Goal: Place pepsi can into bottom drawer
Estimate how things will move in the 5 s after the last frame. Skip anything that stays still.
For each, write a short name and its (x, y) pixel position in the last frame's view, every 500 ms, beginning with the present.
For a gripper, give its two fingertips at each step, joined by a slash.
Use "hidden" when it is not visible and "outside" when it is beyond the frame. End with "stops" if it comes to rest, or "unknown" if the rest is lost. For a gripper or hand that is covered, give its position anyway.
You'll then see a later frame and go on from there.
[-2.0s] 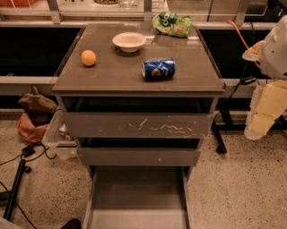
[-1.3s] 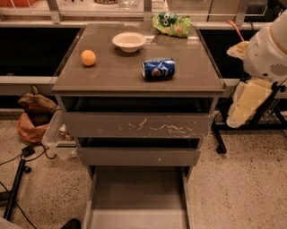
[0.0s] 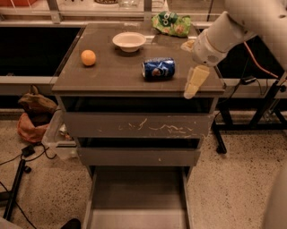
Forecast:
blue pepsi can: (158, 68) (158, 68) (158, 68) (158, 68) (158, 68) (158, 68) (160, 70) (163, 72) (166, 75) (171, 86) (170, 97)
robot gripper with yellow fingers: (188, 96)/(182, 47) (181, 92)/(174, 45) (176, 89)/(167, 45) (172, 88)/(161, 45) (169, 88)/(157, 47) (166, 87)/(155, 52) (166, 86)/(157, 56) (168, 85)/(161, 59) (169, 84)/(164, 62) (173, 96)/(168, 73) (171, 107)/(166, 85)

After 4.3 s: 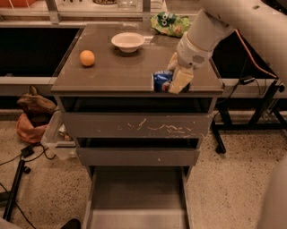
blue pepsi can: (171, 82) (170, 93) (168, 110) (165, 129) (162, 138) (152, 146) (141, 157) (136, 162) (132, 172) (128, 185) (128, 185)
robot gripper with yellow fingers: (174, 92)/(169, 68) (172, 103)/(167, 81) (170, 120)/(165, 98) (167, 140)/(163, 117) (164, 148)/(160, 126) (155, 156)/(150, 135) (144, 168)/(139, 147) (139, 173)/(134, 152) (135, 183)/(132, 163) (129, 195)/(130, 176) (128, 196)/(131, 177)

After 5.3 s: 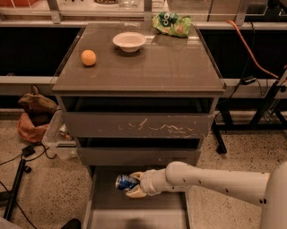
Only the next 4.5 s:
blue pepsi can: (128, 184) (133, 190) (138, 196) (141, 197) (140, 198) stops
robot gripper with yellow fingers: (128, 194)/(131, 176) (132, 200)/(136, 182) (138, 206)/(142, 189) (139, 206)/(144, 191) (139, 206)/(143, 191) stops

